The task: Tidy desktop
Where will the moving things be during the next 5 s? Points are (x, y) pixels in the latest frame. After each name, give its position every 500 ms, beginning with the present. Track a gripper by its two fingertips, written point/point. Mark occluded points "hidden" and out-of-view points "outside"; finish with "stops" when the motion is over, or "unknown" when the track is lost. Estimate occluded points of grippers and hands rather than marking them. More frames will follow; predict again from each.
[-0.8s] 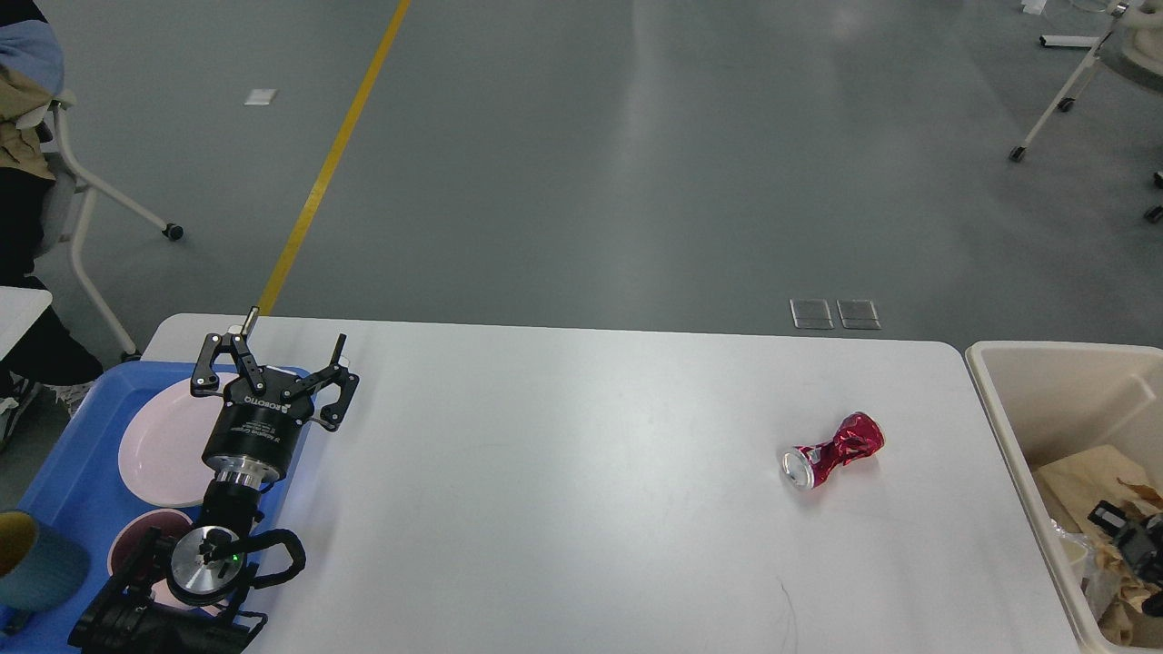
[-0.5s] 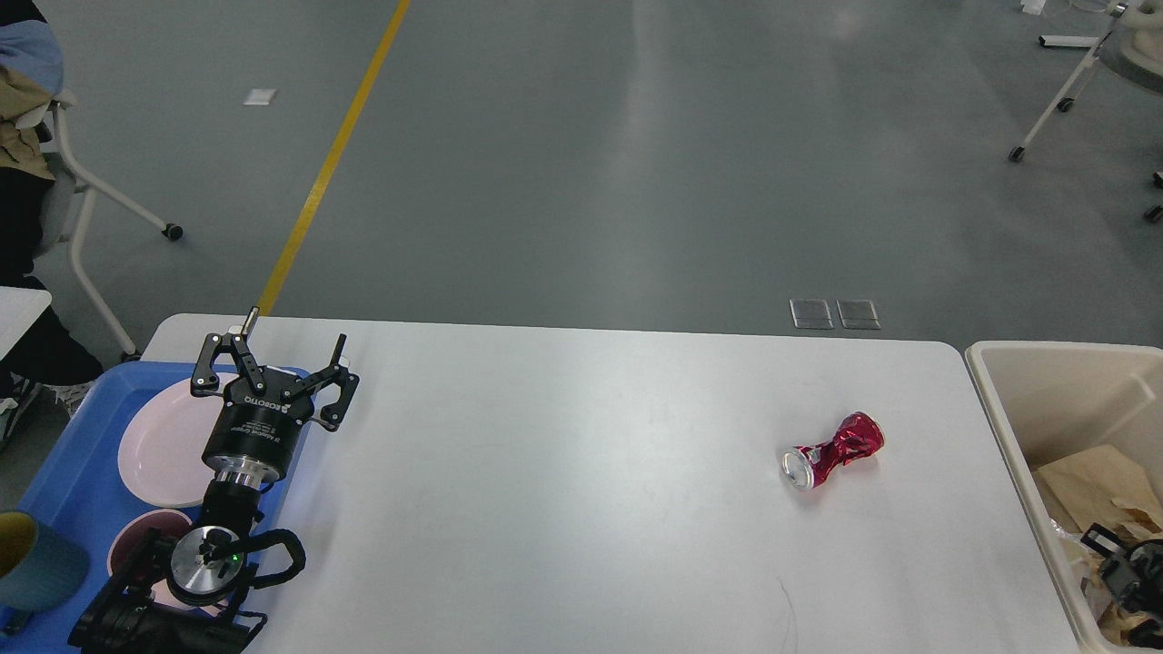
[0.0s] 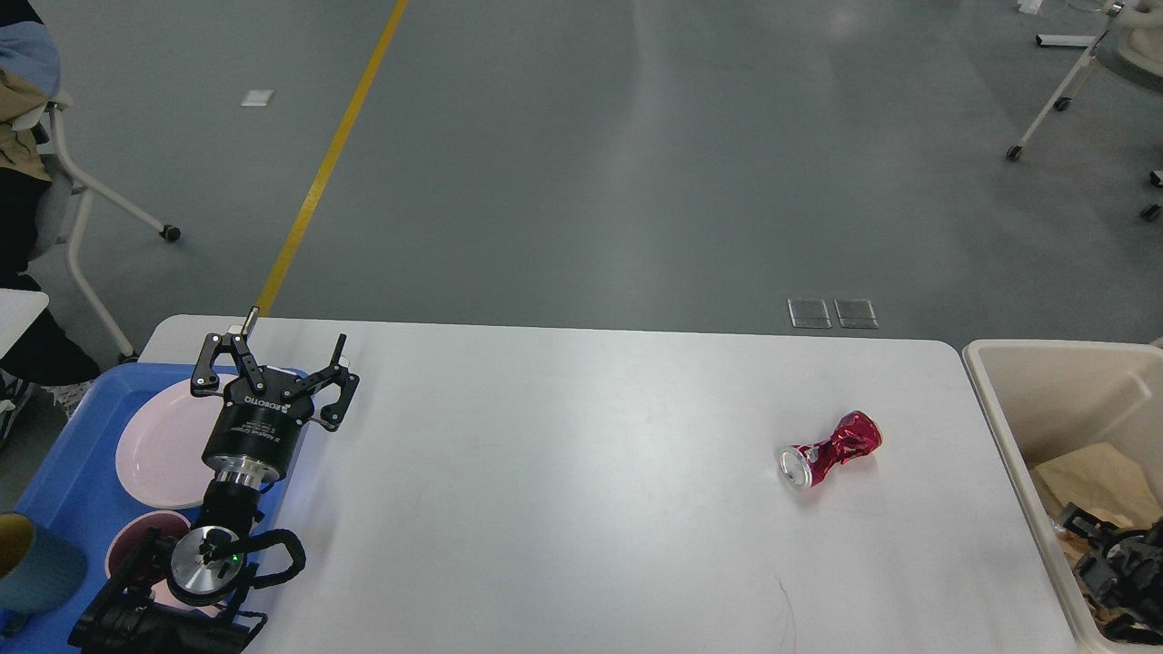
crushed red can: (832, 451) (832, 451) (832, 451) (832, 451) (832, 451) (832, 451) (832, 451) (832, 451) (830, 453) (845, 446) (889, 432)
robot's right gripper: (1100, 521)/outside (1083, 458)/(1160, 507) (894, 327)/(971, 352) (854, 330)/(946, 340) (846, 343)/(945, 359) (834, 380)/(897, 429) (806, 414)/(853, 467) (815, 426)/(854, 473) (827, 450)/(827, 450) (839, 441)/(839, 441) (891, 421)/(891, 421)

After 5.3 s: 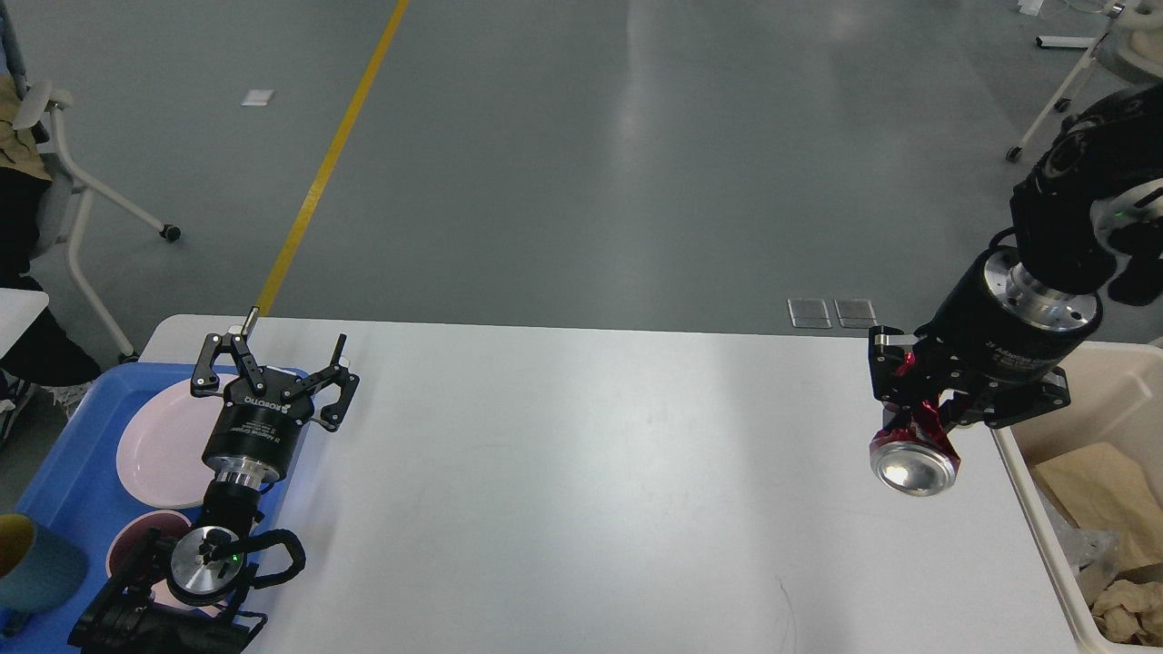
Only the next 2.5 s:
crushed red can: (916, 429) (1060, 461) hidden hidden hidden (1134, 630)
robot's right gripper: (910, 422)/(910, 422) (1132, 423)/(1132, 423) outside (1140, 521)/outside (1142, 516)/outside (1044, 318)/(1016, 385)

